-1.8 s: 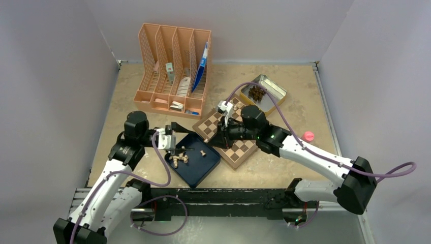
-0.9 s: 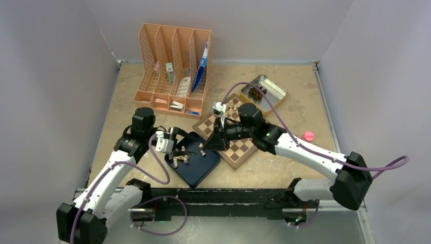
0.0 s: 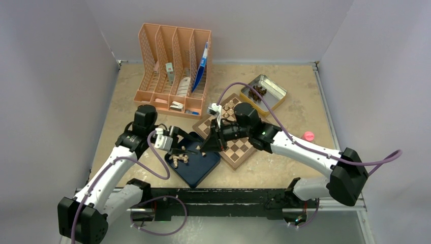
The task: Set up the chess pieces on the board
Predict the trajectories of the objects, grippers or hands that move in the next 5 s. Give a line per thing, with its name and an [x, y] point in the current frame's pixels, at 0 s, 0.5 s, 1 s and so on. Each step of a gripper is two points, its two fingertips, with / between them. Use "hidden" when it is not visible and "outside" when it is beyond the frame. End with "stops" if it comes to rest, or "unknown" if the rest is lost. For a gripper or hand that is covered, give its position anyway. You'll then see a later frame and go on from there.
light wooden chess pawn: [198, 148] [198, 147] [198, 146] [197, 147] [198, 140] [196, 130] [195, 130] [194, 131] [193, 129] [197, 123] hidden
robot's left gripper: [200, 143]/[198, 152] [200, 142]/[198, 150] [200, 142]/[198, 151] [199, 146]/[198, 150] [198, 137]/[198, 141] [195, 128]/[196, 132] [195, 127]/[195, 132] [194, 127]/[195, 131] [194, 126]/[195, 131] [193, 121]/[196, 135] [187, 115]/[195, 128]
robot's right gripper: [200, 150]/[200, 149] [200, 149]/[200, 147] [199, 148]/[200, 147] [199, 149]/[199, 147] [201, 141]/[202, 138] [201, 131]/[202, 128] [199, 129]/[199, 128] [198, 129]/[198, 127] [196, 130]/[196, 130] [200, 126]/[201, 125] [210, 109]/[212, 108]

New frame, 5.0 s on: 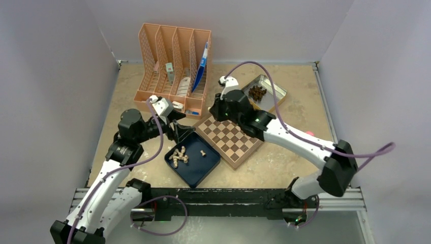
robot's left gripper: [186, 115]/[195, 128] [176, 117]/[188, 130] [174, 119]/[187, 130] [174, 118]/[186, 130] [173, 118]/[186, 130] [173, 118]/[186, 130] [173, 118]/[186, 130] [170, 118]/[184, 129] [160, 115]/[178, 125] [151, 114]/[170, 122] [150, 114]/[170, 122]
robot's right gripper: [211, 109]/[213, 109] [221, 116]/[222, 115] [221, 116]/[223, 115] [220, 118]/[223, 117] [220, 119]/[223, 118] [221, 119]/[223, 118] [220, 119]/[224, 117] [218, 111]/[223, 110] [204, 131]/[208, 129] [196, 152]/[200, 150] [196, 149]/[200, 147]

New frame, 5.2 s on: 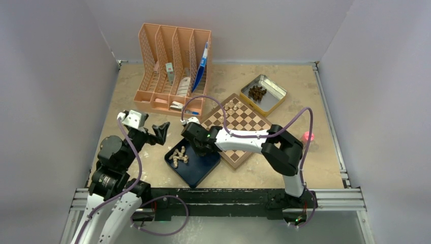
light wooden chess pawn: hidden hidden hidden hidden hidden [186, 127] [186, 128] [187, 128] [188, 131] [188, 135] [188, 136]
robot's left gripper: [149, 114]/[168, 121] [148, 114]/[168, 121] [148, 114]/[167, 121] [154, 117]/[169, 122] [175, 125]/[184, 129] [188, 127]/[192, 130] [189, 126]/[191, 129] [189, 130]/[191, 131] [190, 131]/[191, 133] [190, 135]/[191, 137] [190, 135]/[191, 137]
robot's right gripper: [198, 152]/[202, 149] [199, 152]/[203, 149] [200, 152]/[202, 150] [198, 143]/[199, 142] [189, 125]/[190, 124] [183, 121]/[184, 120] [184, 124]/[185, 123] [186, 126]/[188, 125] [188, 122]/[192, 119] [185, 130]/[188, 128] [186, 133]/[189, 131]

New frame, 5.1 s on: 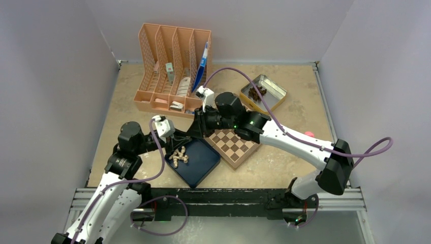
robot's left gripper: [190, 135]/[191, 138] [187, 129]/[192, 139] [181, 125]/[192, 139] [174, 122]/[187, 134] [172, 122]/[185, 134] [172, 122]/[185, 134] [172, 122]/[185, 134] [172, 122]/[185, 134] [172, 122]/[185, 134] [168, 121]/[182, 133] [155, 117]/[173, 128]
robot's right gripper: [187, 133]/[189, 132] [195, 122]/[196, 121] [210, 113]/[212, 112] [212, 122]/[214, 122] [214, 121]/[216, 121] [215, 119]/[217, 119] [216, 120]/[218, 120] [215, 121]/[220, 120] [215, 120]/[221, 119] [209, 113]/[214, 112] [190, 140]/[194, 138]

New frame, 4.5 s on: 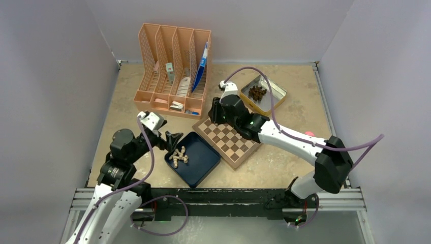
tall light wooden chess piece: [182, 154] [182, 154] [182, 154] [182, 154] [182, 154] [182, 154] [182, 153] [190, 150] stops
robot's left gripper: [168, 121]/[182, 133] [155, 117]/[173, 128] [147, 117]/[166, 126] stops
robot's right gripper: [209, 114]/[214, 113] [190, 140]/[194, 138] [185, 145]/[190, 142] [180, 146]/[185, 143] [180, 146]/[184, 143] [181, 146]/[185, 144] [182, 146]/[184, 145] [185, 135]/[187, 134] [204, 124]/[206, 123] [210, 123]/[212, 123] [211, 123]/[213, 123]

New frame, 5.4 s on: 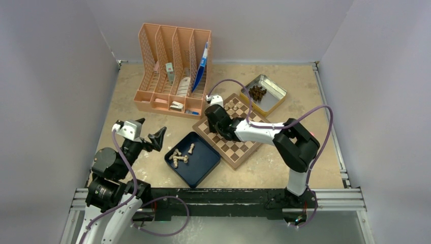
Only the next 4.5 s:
tall light wooden chess piece: [191, 148] [191, 148] [191, 148] [191, 148] hidden hidden hidden [198, 138] stops
robot's left gripper: [145, 118]/[165, 126] [145, 118]/[165, 126] [144, 118]/[165, 126] [142, 118]/[163, 126] [142, 118]/[163, 126] [142, 119]/[163, 126] [148, 118]/[168, 126] [167, 125]/[180, 128] [186, 128]/[193, 129] [191, 130]/[196, 130]
robot's right gripper: [210, 124]/[214, 123] [210, 122]/[215, 121] [205, 116]/[210, 116] [187, 138]/[193, 137] [187, 148]/[193, 148] [189, 150]/[193, 150] [194, 150]/[198, 149] [198, 146]/[201, 144] [197, 141]/[199, 138] [194, 144]/[197, 141]

